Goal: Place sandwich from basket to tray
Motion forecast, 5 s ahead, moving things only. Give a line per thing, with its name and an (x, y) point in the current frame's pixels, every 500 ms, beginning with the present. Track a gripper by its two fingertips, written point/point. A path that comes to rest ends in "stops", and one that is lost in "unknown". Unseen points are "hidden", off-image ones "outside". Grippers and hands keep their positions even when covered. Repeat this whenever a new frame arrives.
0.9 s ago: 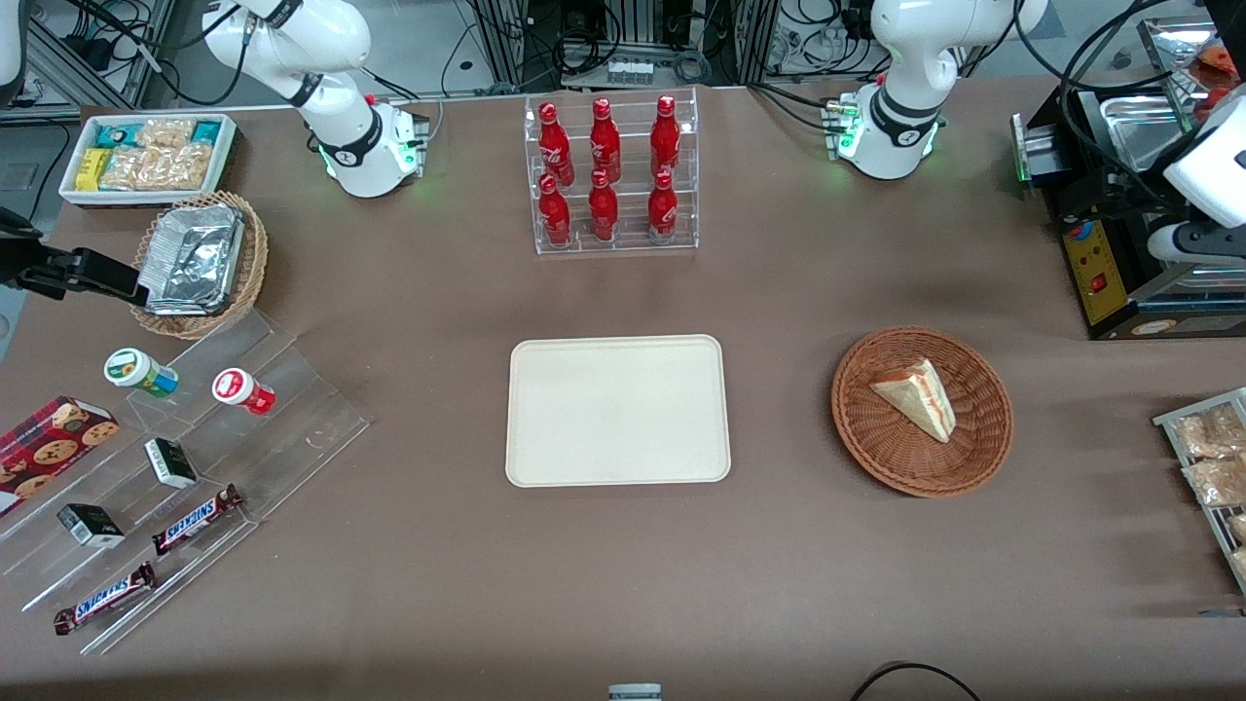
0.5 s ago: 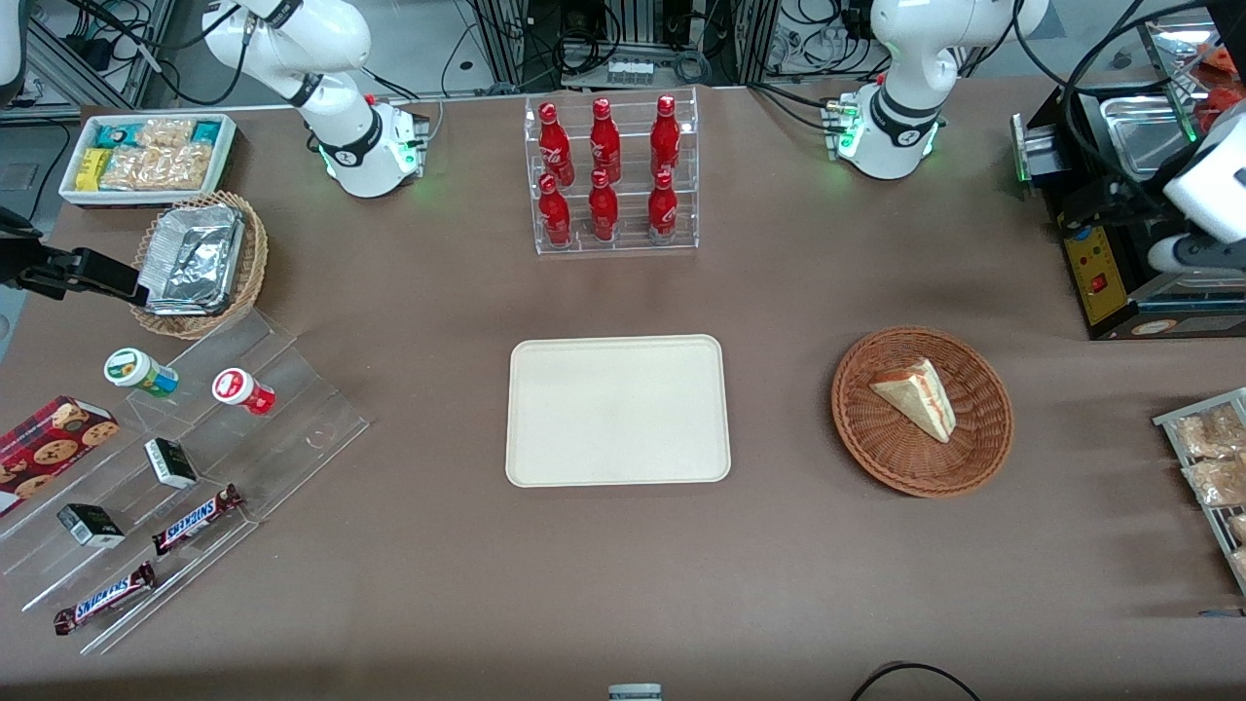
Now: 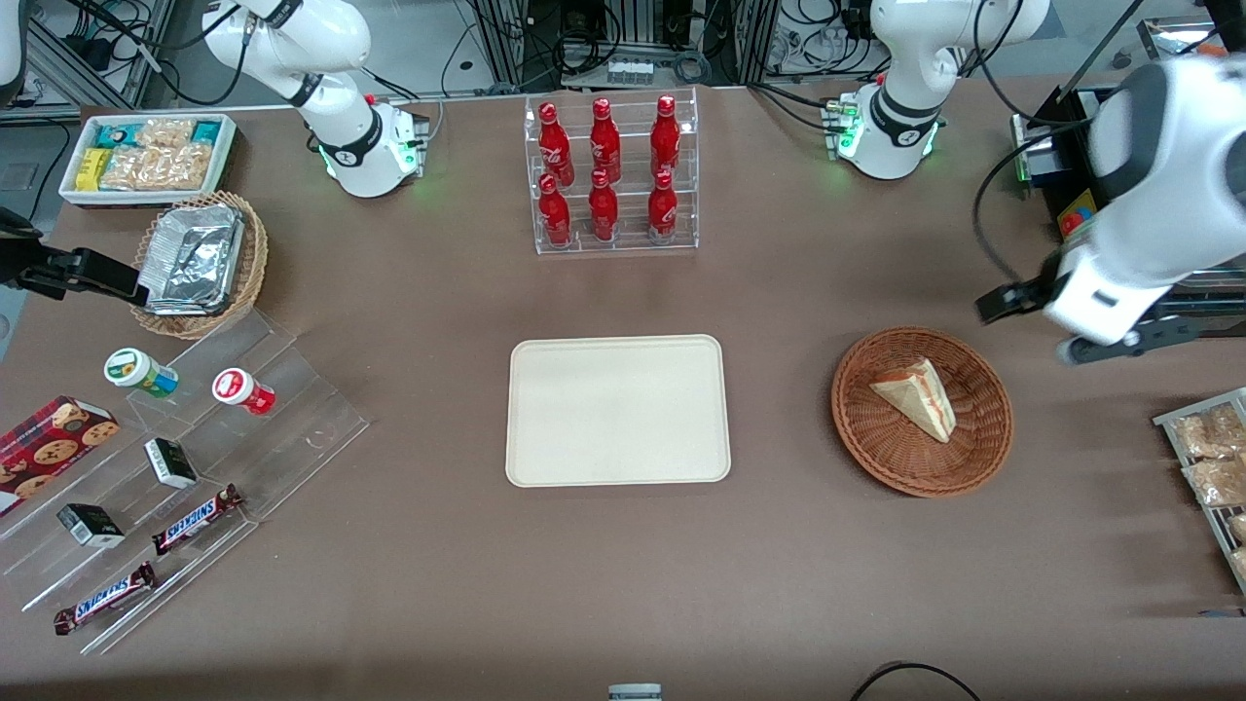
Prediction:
triangular sandwich: (919, 397) (919, 397) (919, 397) (919, 397) (919, 401) (849, 372) (757, 358) (649, 373) (620, 386) stops
gripper: (985, 319)/(1053, 303) (927, 373)/(971, 342) (911, 394)/(949, 362) (902, 397)/(935, 368) (910, 389)/(920, 380) (883, 343)/(891, 338) (723, 312)/(732, 311) (627, 342)/(635, 342) (615, 365)/(623, 365) (604, 374)/(631, 374) (613, 367)/(671, 358)

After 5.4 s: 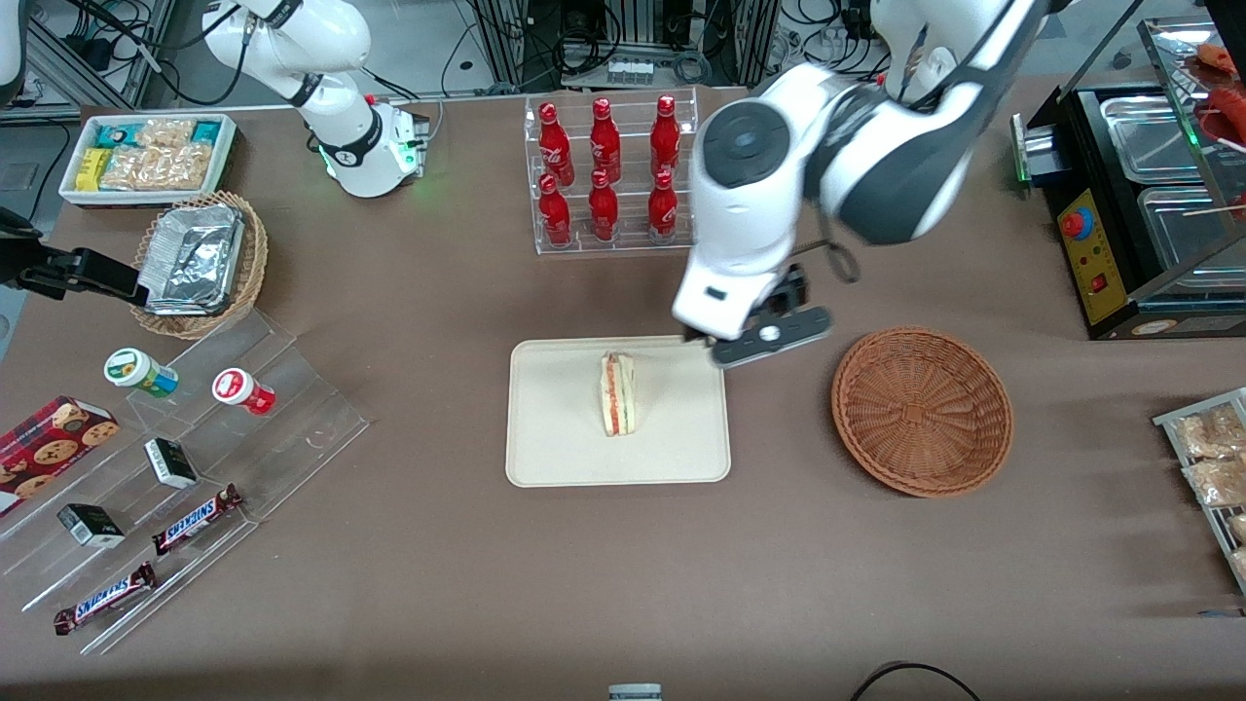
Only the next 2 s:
gripper: (706, 342)/(771, 321) (853, 312)/(929, 297) (986, 290)/(1069, 287) (1069, 257)/(1152, 255) (1063, 245)/(1145, 244)

